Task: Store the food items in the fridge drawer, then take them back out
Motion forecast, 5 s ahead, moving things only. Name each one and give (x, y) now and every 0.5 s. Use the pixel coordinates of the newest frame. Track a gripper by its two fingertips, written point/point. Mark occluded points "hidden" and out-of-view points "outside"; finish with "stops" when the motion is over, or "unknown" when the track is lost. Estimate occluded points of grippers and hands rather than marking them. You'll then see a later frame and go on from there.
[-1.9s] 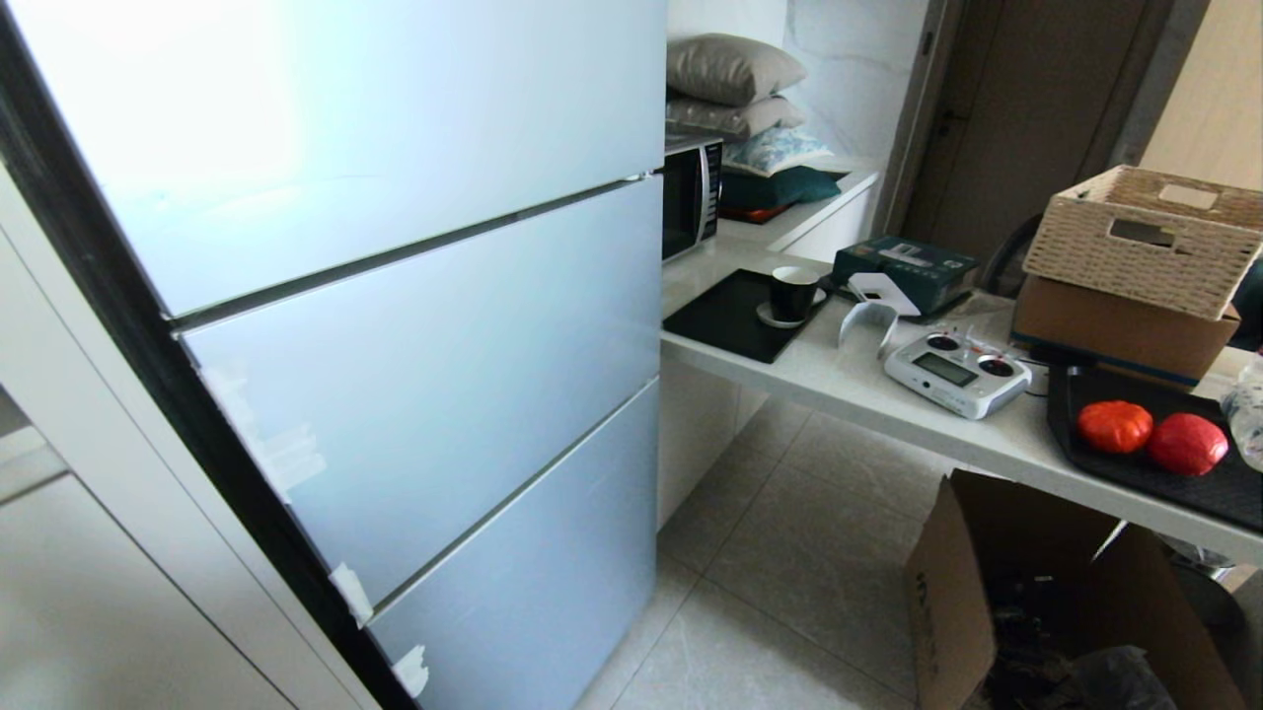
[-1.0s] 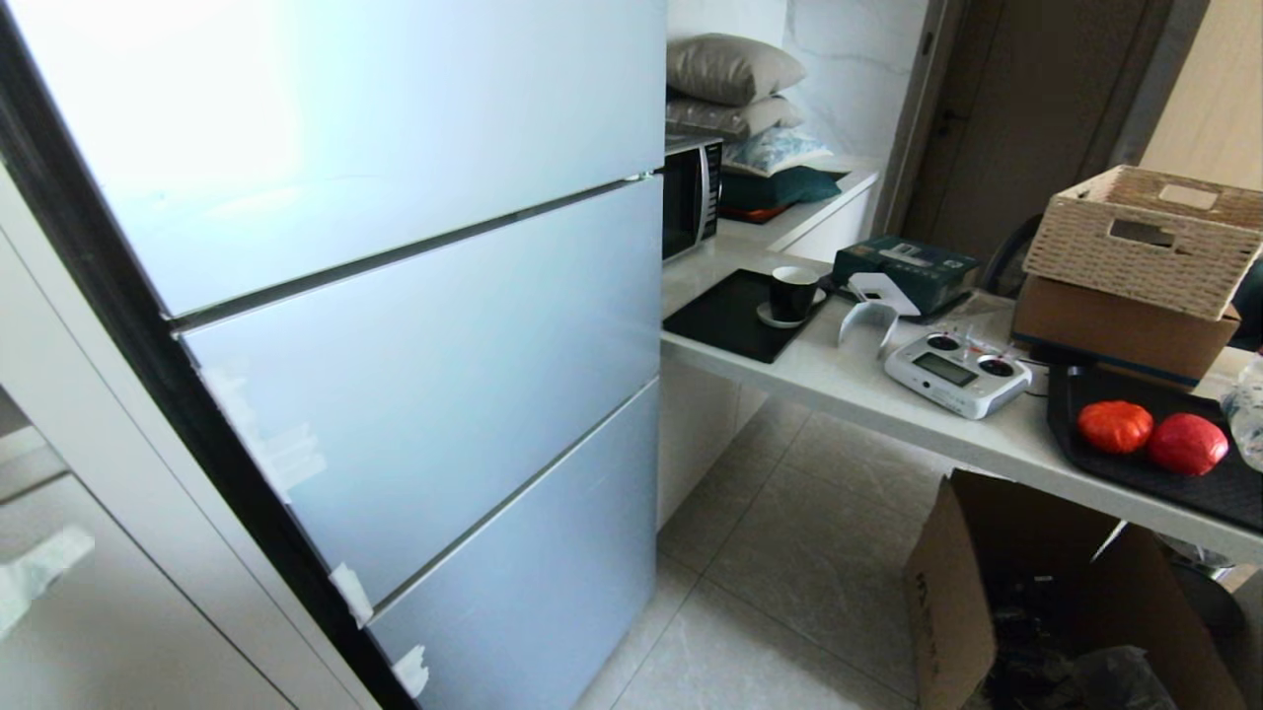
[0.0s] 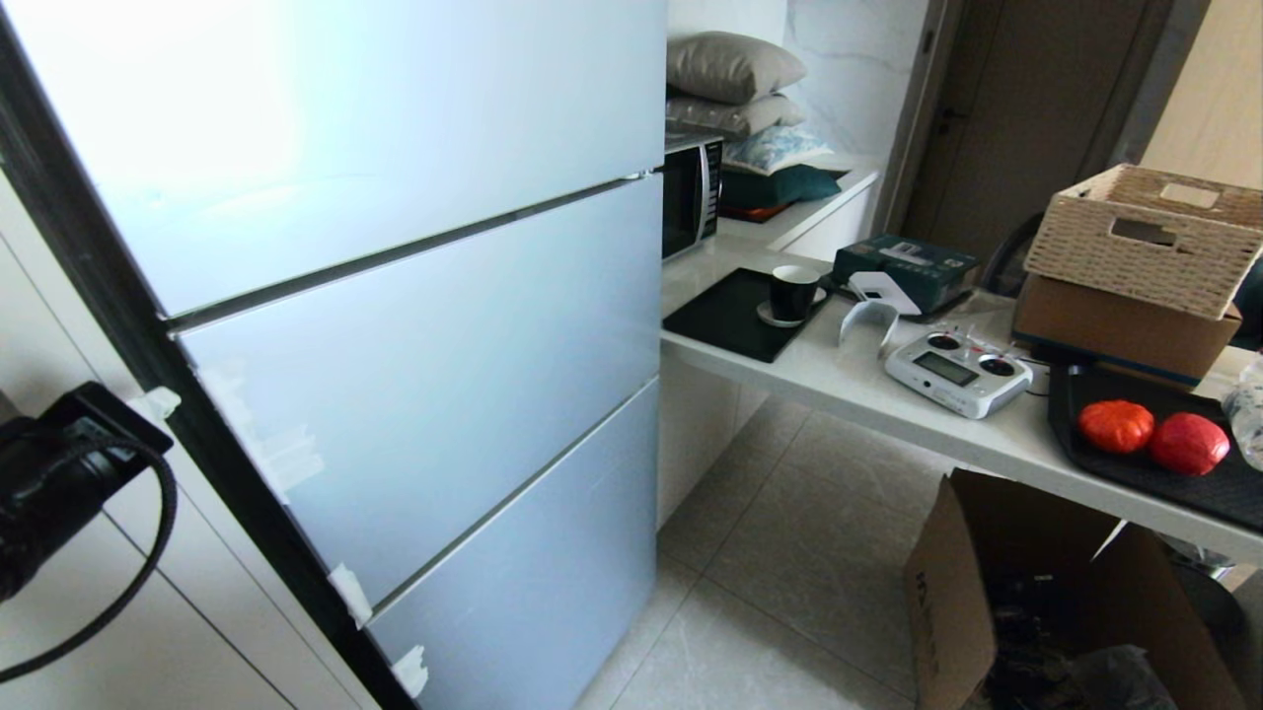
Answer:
silver middle fridge door: (474, 367) (474, 367) (475, 368) (483, 374) (497, 384) (535, 397) (655, 406) (813, 383) (841, 347) (856, 333) (855, 340)
robot's left gripper: (154, 388)/(159, 385) (162, 370)/(166, 368) (204, 379)/(207, 376) (260, 398)/(262, 395) (299, 421)/(301, 418) (357, 469)/(359, 467) (360, 550)/(361, 548) (271, 474)/(274, 475) (25, 543)/(31, 544) (3, 707)/(9, 707) outside

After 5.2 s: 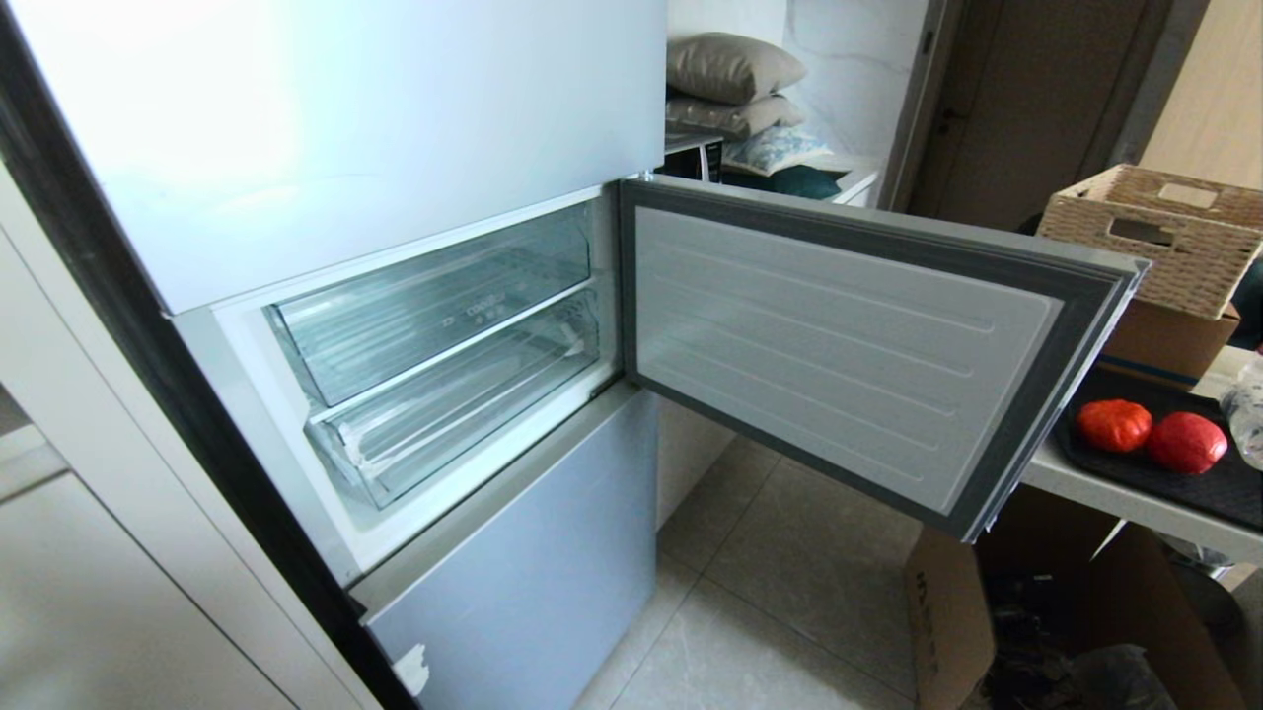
silver middle fridge door: (855, 343) (853, 347) (853, 349) (853, 349) (855, 339) (856, 327) (856, 327) (856, 327) (856, 327) (863, 329) (965, 348)
clear plastic fridge drawer: (456, 391) (456, 391) (456, 391) (456, 391) (456, 391) (456, 391) (456, 391) (456, 391) (456, 391) (463, 389) (561, 373)
robot's right gripper: outside outside (1115, 421)/(1117, 421) (1048, 377)/(1050, 378) (1079, 393)/(1081, 393) (1122, 454)/(1124, 454) outside outside outside stops

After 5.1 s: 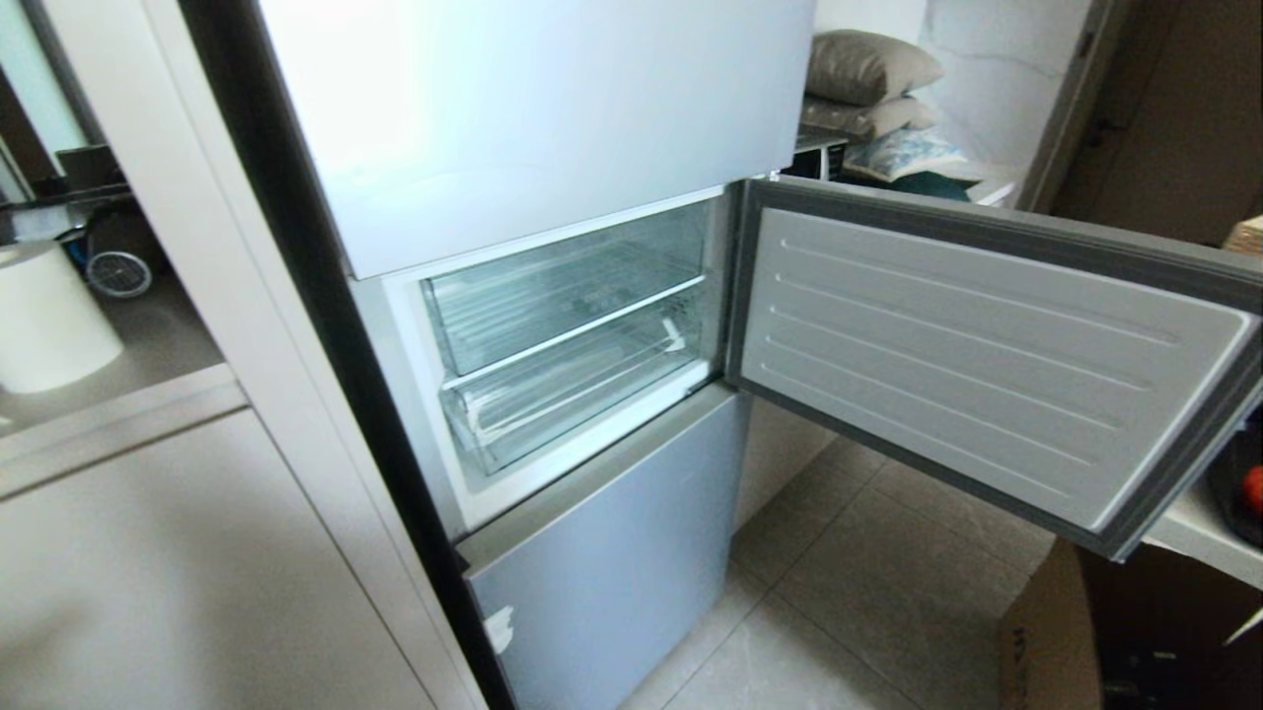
silver middle fridge door: (979, 351) (1121, 381) (1220, 410) (1244, 493) (1249, 513) (1249, 513) hidden hidden hidden hidden hidden
clear plastic fridge drawer: (574, 371) (741, 372) (920, 396) (1025, 422) (1048, 428) stops
robot's right gripper: outside outside outside outside outside (1132, 550)/(1135, 550) (994, 465)/(1025, 468) (937, 450)/(1001, 451) (911, 444)/(982, 445) (898, 440)/(972, 440) (882, 431)/(956, 431)

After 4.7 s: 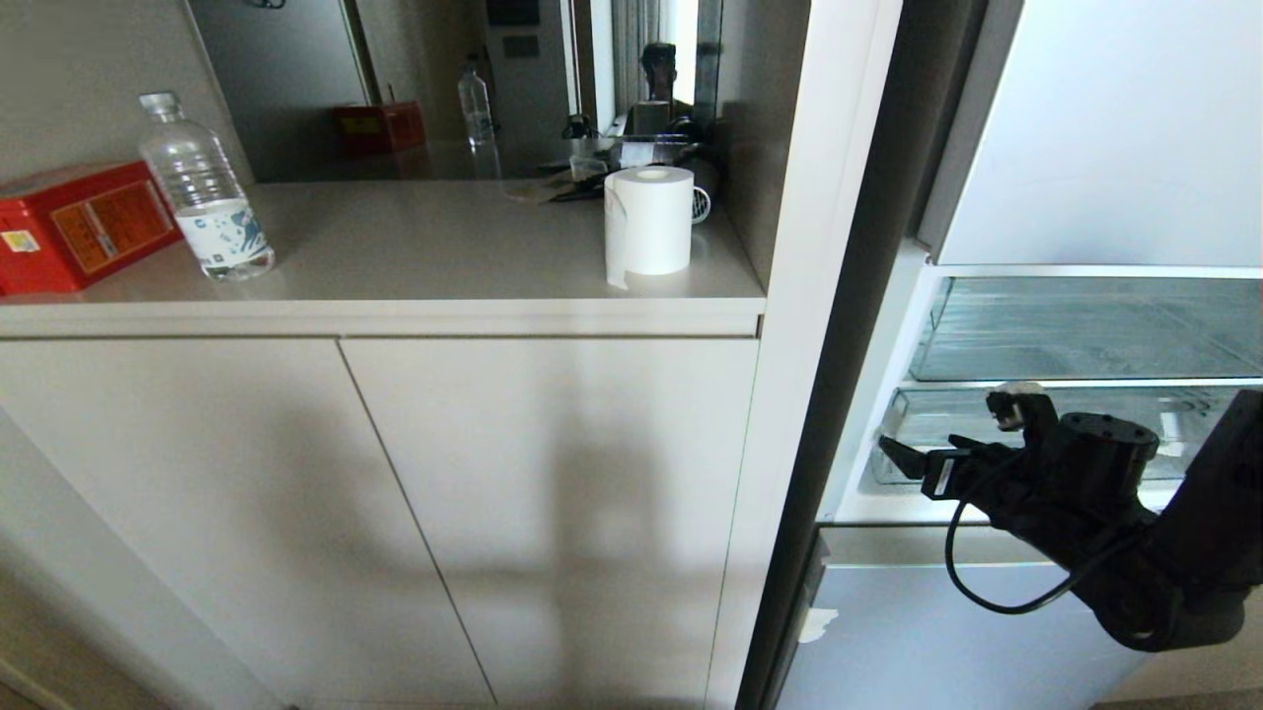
clear plastic fridge drawer: (1048, 428) (1048, 428) (1048, 428) (1048, 428) (1049, 431) (1062, 447) (1080, 470) (1089, 481) stops
robot's right gripper: (887, 437)/(961, 436) (882, 425)/(956, 425) (877, 421)/(951, 421) (877, 425)/(910, 424) (882, 425)/(884, 425) (903, 461)/(906, 461) (949, 517)/(952, 517) (952, 536)/(987, 538) (984, 523)/(1057, 530) (1091, 453)/(1198, 464) (1116, 453)/(1244, 457)

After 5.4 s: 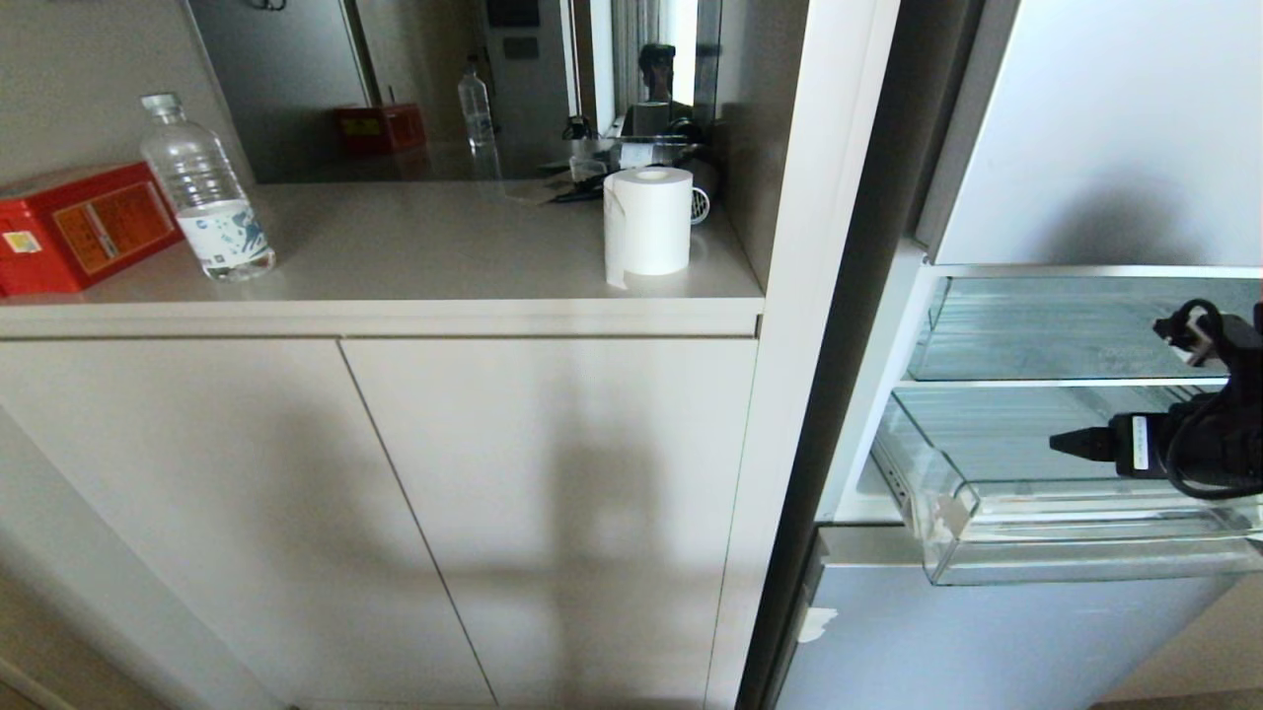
silver middle fridge door: (1249, 513) (1249, 513) (1249, 513) (1249, 513) (1249, 513) (1249, 513) (1249, 513) (1249, 513) (1239, 479) (1203, 406) (1116, 386)
clear plastic fridge drawer: (1089, 481) (1094, 486) (1108, 501) (1122, 518) (1125, 521) (1125, 521) (1125, 521) (1125, 521) (1077, 504) (944, 464) (779, 434)
robot's right gripper: (1062, 438)/(1176, 442) (1033, 459)/(1138, 464) (1068, 492)/(1181, 499) (1100, 500)/(1219, 509) (1090, 453)/(1205, 464) (1239, 482)/outside outside outside stops

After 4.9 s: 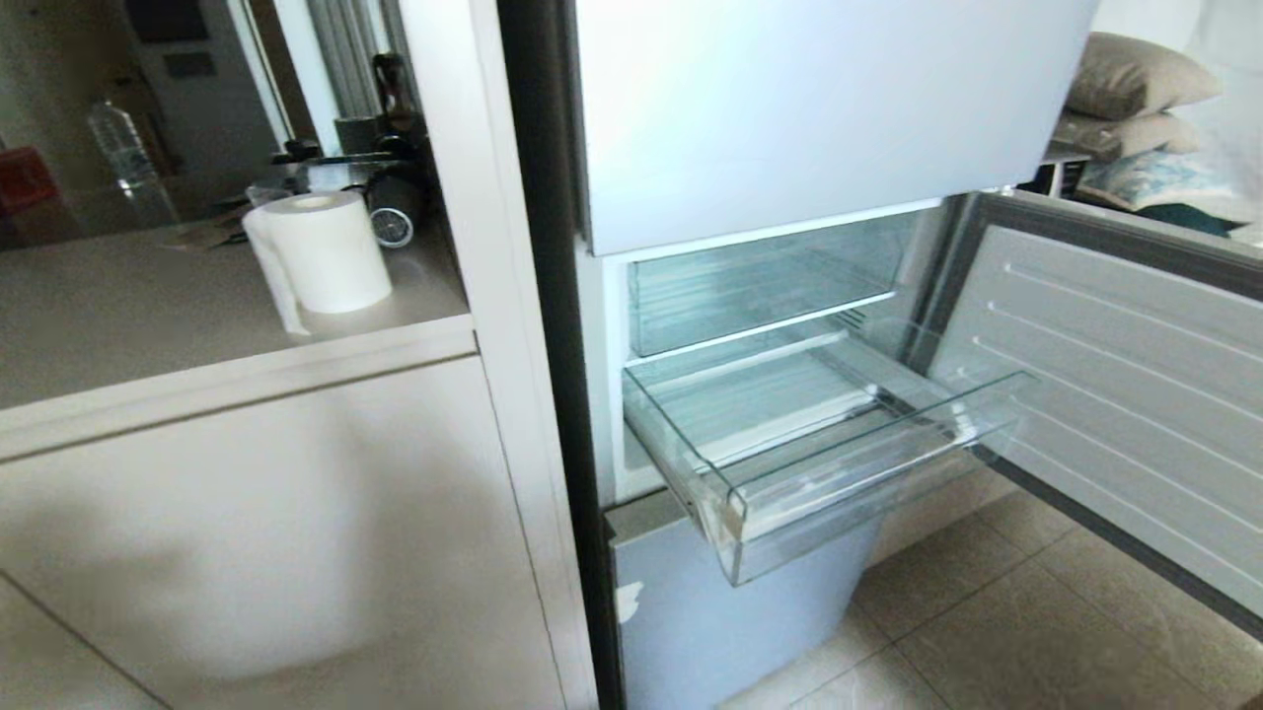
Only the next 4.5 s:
silver middle fridge door: (1141, 391) (1054, 375) stops
clear plastic fridge drawer: (809, 436) (703, 428) stops

